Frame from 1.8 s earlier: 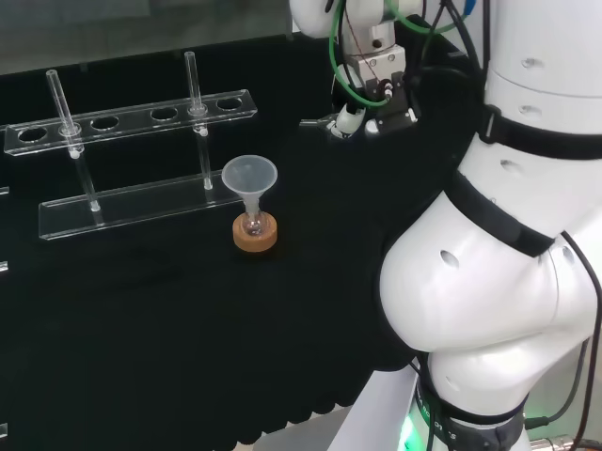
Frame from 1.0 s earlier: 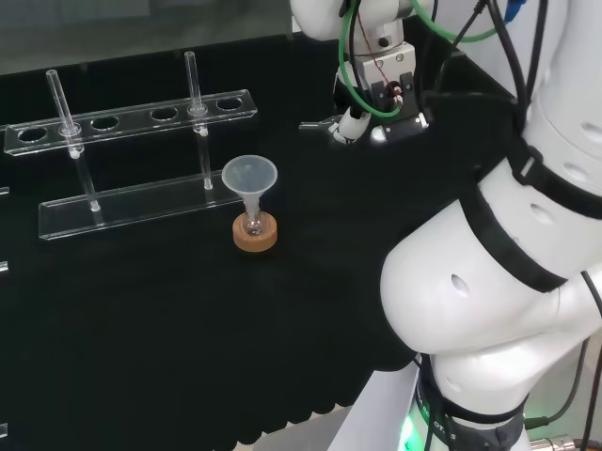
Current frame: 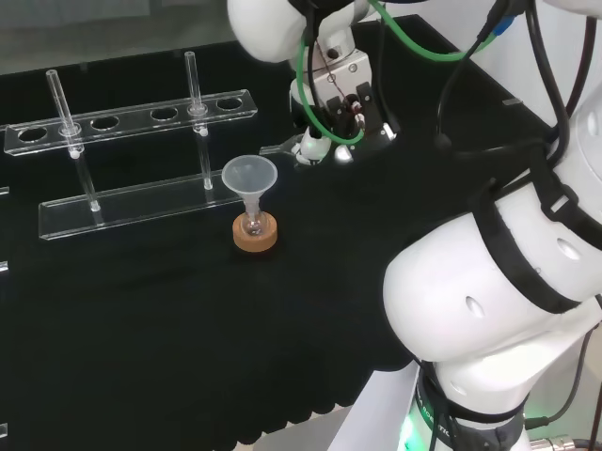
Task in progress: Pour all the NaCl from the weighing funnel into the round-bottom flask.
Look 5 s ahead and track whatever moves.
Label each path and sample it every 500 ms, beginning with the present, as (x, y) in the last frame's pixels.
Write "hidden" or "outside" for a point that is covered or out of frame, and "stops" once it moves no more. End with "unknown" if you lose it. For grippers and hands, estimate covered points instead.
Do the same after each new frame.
glass weighing funnel: (290, 148) (282, 157) (280, 159) (281, 157) (281, 156) (281, 156) (281, 156) (280, 156) (279, 157) (275, 157) (262, 141)
white NaCl powder: (297, 148) (289, 158) (286, 161) (287, 160) hidden hidden hidden hidden hidden hidden hidden
robot's hand: (310, 161) (303, 169) (302, 169) (304, 165) (305, 162) (308, 160) (309, 158) (308, 157) (307, 156) (305, 157) (288, 148)

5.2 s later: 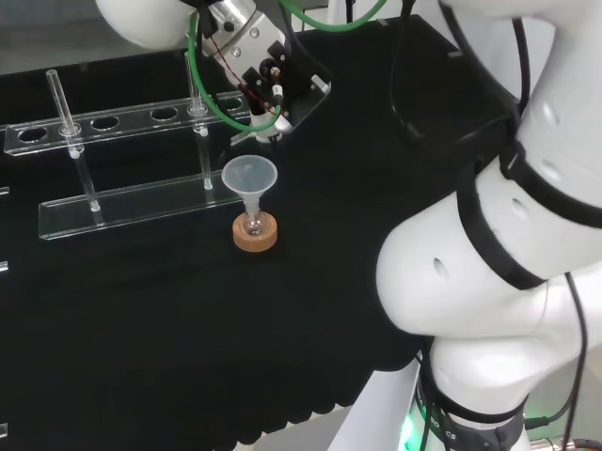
glass weighing funnel: (255, 131) (276, 133) (275, 143) (274, 153) hidden hidden hidden hidden hidden hidden hidden
robot's hand: (281, 133) (302, 126) (317, 144) (298, 148) (301, 149) (300, 148) (299, 147) (300, 144) (294, 138) (285, 130) (282, 129)

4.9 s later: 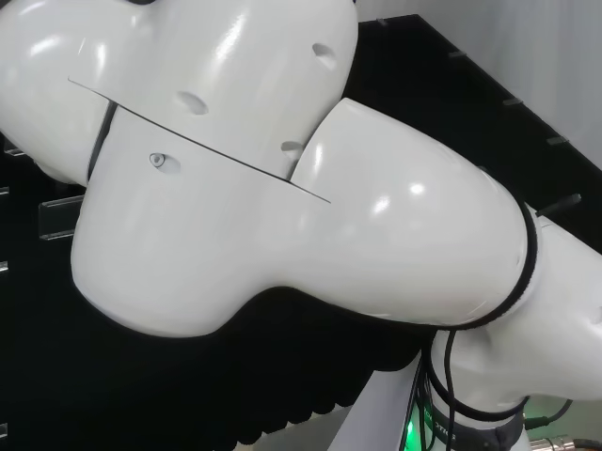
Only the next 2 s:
robot's hand: (281, 128) (283, 128) (287, 128) (291, 127) (298, 127)

